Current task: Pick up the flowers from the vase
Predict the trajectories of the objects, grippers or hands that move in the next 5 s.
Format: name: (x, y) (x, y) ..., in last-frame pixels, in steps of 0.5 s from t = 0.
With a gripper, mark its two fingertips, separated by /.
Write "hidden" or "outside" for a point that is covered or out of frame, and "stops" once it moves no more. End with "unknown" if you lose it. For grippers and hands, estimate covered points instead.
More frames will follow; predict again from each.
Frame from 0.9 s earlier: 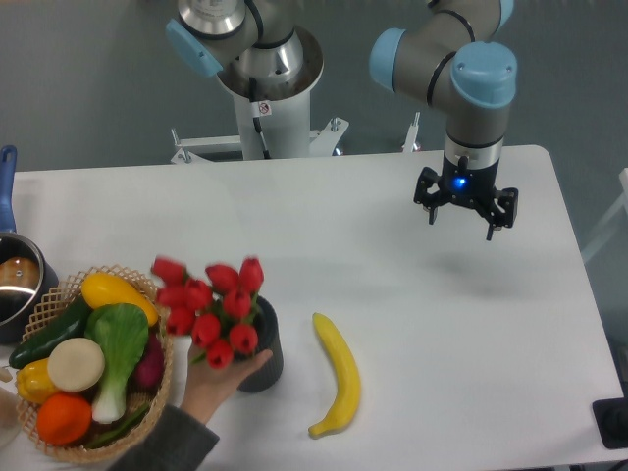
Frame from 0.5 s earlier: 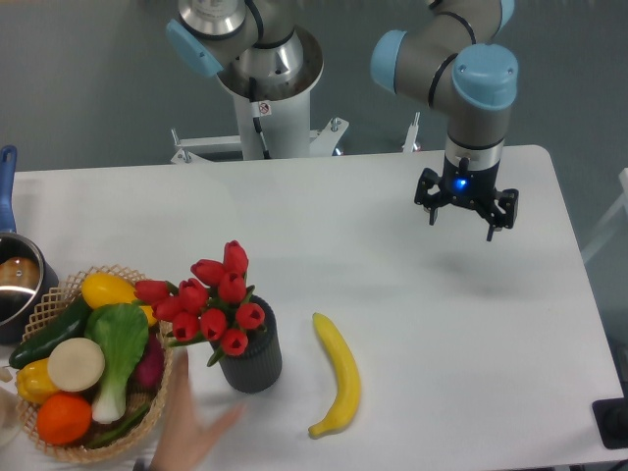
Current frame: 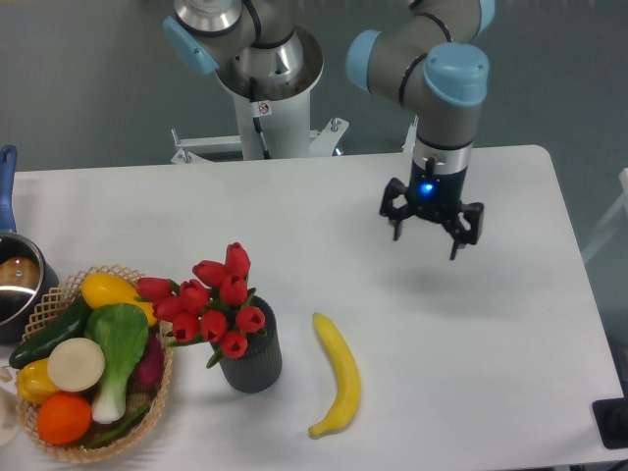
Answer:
red tulip bouquet: (208, 306) (208, 306) (208, 306) (210, 307) (216, 311) (222, 306) (218, 290) (212, 267) (218, 241) (314, 222) (474, 231)
gripper: (451, 254)/(400, 237) (369, 288)/(316, 259) (313, 304)/(264, 264) (267, 327)/(224, 280) (226, 330)/(215, 316) (242, 317)/(242, 317) (232, 298)/(232, 298) (228, 292)/(228, 292) (218, 263)/(218, 263) (310, 246)/(310, 246) (488, 256)/(488, 256)

